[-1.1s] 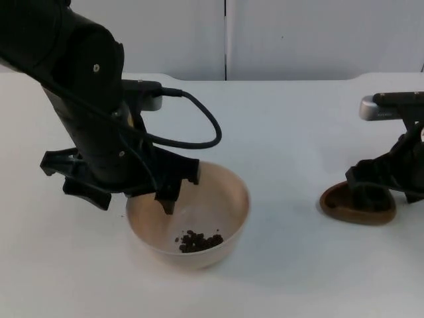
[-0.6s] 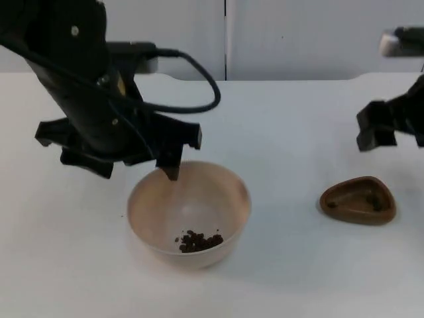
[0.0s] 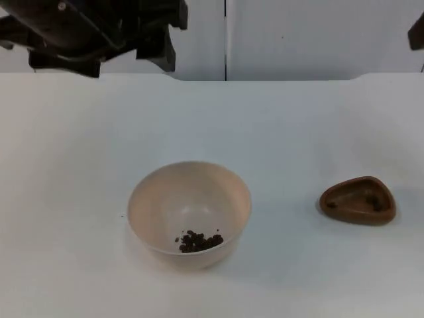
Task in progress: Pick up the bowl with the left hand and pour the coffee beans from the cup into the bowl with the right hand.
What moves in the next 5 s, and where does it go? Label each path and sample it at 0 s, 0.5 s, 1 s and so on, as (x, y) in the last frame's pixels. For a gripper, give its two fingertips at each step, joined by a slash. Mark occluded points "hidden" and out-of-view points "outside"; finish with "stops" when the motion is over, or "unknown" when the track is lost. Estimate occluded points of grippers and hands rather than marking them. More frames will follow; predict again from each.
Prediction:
robot's left gripper: (105, 65)/(163, 60) (83, 25)/(146, 22) outside outside outside outside outside outside outside outside outside

